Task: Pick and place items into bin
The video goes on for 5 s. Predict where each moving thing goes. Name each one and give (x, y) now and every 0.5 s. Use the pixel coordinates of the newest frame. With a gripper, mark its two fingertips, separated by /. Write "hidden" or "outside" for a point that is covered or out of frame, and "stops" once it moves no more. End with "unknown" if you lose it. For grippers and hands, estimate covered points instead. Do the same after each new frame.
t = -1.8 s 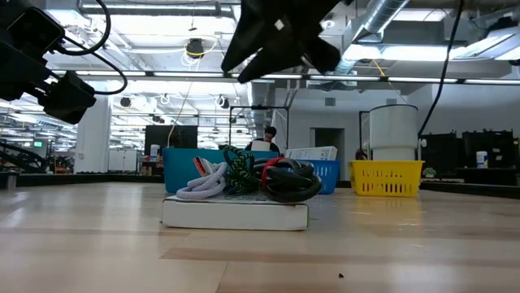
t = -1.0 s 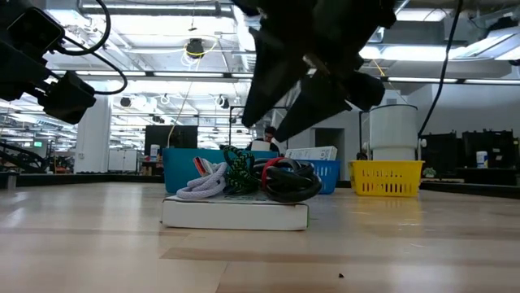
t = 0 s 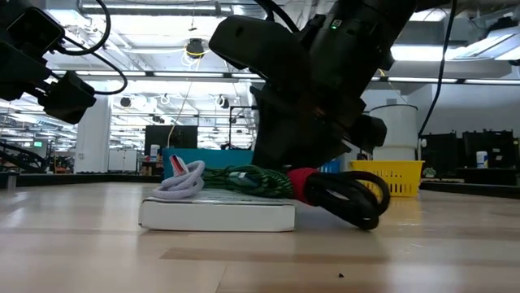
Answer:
black cable bundle with red strap: (322, 190) (307, 169) (277, 115) (249, 82) (237, 99) hidden hidden hidden hidden hidden hidden
green braided cable bundle: (245, 181) (237, 175) (231, 172) (229, 171) (229, 171) (229, 171) (229, 171) (229, 171) (229, 171) (227, 174) (225, 174)
lavender braided cable bundle: (180, 180) (178, 180) (177, 181) (177, 181) (177, 181) (177, 181) (177, 181) (177, 181) (175, 181) (166, 180) (156, 181)
robot's right gripper: (257, 187)/(273, 191) (258, 180)/(266, 182) (238, 117)/(245, 119) (215, 49)/(220, 49) (215, 91)/(220, 90) (211, 107)/(224, 105) (210, 112)/(229, 109) (197, 106)/(224, 112) (209, 148)/(235, 153) (207, 155)/(233, 160) (195, 187)/(219, 189)

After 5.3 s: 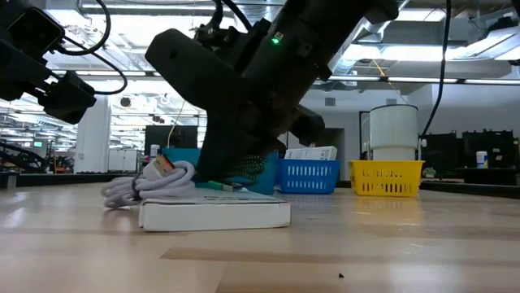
green braided cable bundle: (223, 173) (188, 107) (223, 116) hidden hidden hidden hidden hidden hidden hidden hidden
lavender braided cable bundle: (149, 185) (149, 185) (149, 185) (149, 185) (149, 185) (149, 185) (106, 189) (109, 190) (119, 172) (168, 100) (210, 104)
flat white cardboard box: (214, 210) (214, 210) (214, 210) (214, 210) (214, 210) (214, 210) (214, 209) (234, 208) (237, 207) stops
robot's right gripper: (204, 178)/(208, 178) (194, 110)/(197, 110) (221, 118)/(226, 117) (203, 120)/(223, 116) (142, 104)/(174, 111) (132, 115)/(163, 126) (86, 190)/(127, 198) (104, 197)/(120, 201) (112, 188)/(116, 188) (170, 92)/(173, 93) (214, 112)/(217, 111)

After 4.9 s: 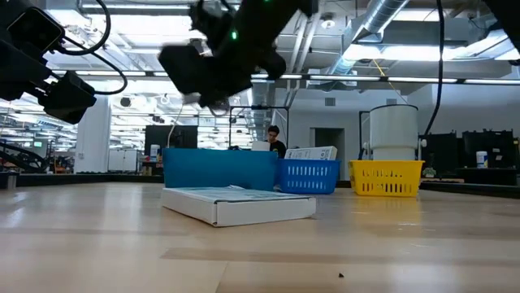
lavender braided cable bundle: (206, 100) (225, 120) hidden hidden hidden hidden hidden hidden hidden hidden hidden
robot's left gripper: (92, 104)/(50, 81) (92, 104)/(50, 81) (92, 104)/(50, 81) (92, 104)/(51, 81) (92, 104)/(51, 81) (92, 104)/(51, 81) (92, 104)/(51, 81) (92, 104)/(51, 81) (95, 103)/(54, 82) (121, 63)/(96, 33) (126, 27)/outside
robot's right gripper: (205, 104)/(207, 103) (228, 130)/(234, 129) (226, 129)/(232, 128) (218, 131)/(239, 127) (221, 131)/(244, 122) (248, 135)/(261, 121) (303, 159)/(311, 142) (329, 159)/(332, 138) (359, 136)/(362, 115) (371, 121)/(371, 99) (356, 123)/(359, 101)

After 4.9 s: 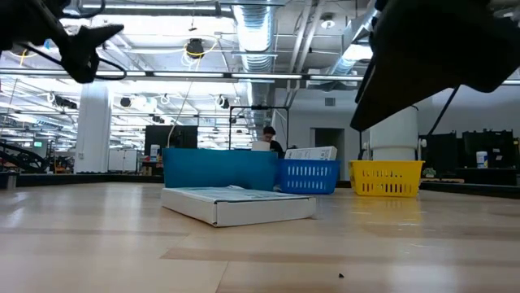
robot's left gripper: (126, 29)/outside (155, 69)/(147, 42) (207, 113)/(207, 103) (200, 170)/(189, 179) (191, 179)/(166, 193) (186, 180)/(152, 207) (189, 176)/(156, 205) (184, 184)/(150, 210) (184, 187)/(145, 213) (187, 193)/(155, 212) (186, 199)/(160, 212)
robot's right gripper: (358, 123)/(360, 100) (344, 123)/(349, 101) (356, 121)/(358, 98) (364, 130)/(363, 107) (358, 132)/(355, 110) (350, 135)/(349, 113) (314, 138)/(324, 121) (317, 141)/(326, 124) stops

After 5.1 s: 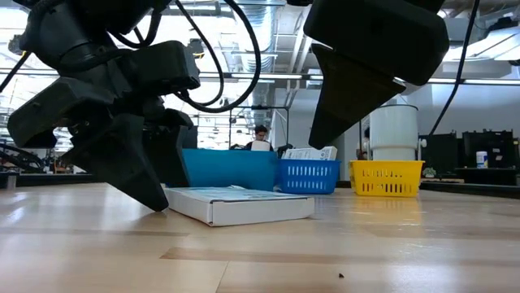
flat white cardboard box: (238, 206) (241, 207) (258, 208) (260, 208) (260, 208) (260, 208) (260, 208) (259, 208) (250, 208) (237, 208) (235, 208)
robot's left gripper: (186, 199)/(160, 212) (182, 202)/(162, 211) (165, 212)/(163, 213) (163, 213)/(163, 213) (163, 214)/(163, 214) (163, 214)/(162, 214) (173, 208)/(160, 216) (176, 207)/(157, 217) (179, 206)/(158, 214) (185, 201)/(167, 209) (177, 205)/(173, 206)
robot's right gripper: (317, 141)/(326, 124) (317, 141)/(326, 124) (317, 141)/(326, 124) (321, 143)/(330, 126) (382, 151)/(375, 133) (388, 220)/(387, 189) (360, 236)/(363, 205) (340, 244)/(340, 210) (323, 259)/(323, 236) (288, 241)/(289, 237) (278, 233)/(279, 229)

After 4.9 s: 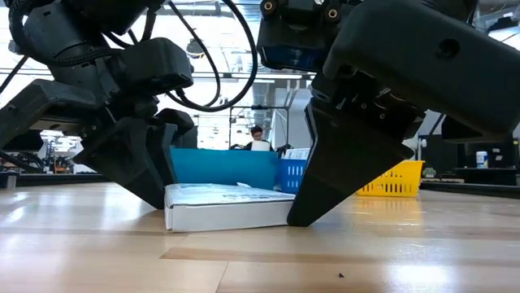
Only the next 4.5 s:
flat white cardboard box: (235, 208) (235, 208) (217, 192) (200, 177) (186, 165) (185, 164) (182, 163) (179, 159) (176, 151) (173, 144)
robot's right gripper: (278, 233)/(279, 229) (277, 232)/(278, 227) (292, 200)/(291, 197) (254, 159)/(255, 157) (242, 146)/(243, 145) (242, 147)/(243, 145) (235, 143)/(238, 139) (232, 144)/(236, 138) (224, 133)/(229, 127) (223, 129)/(229, 122)

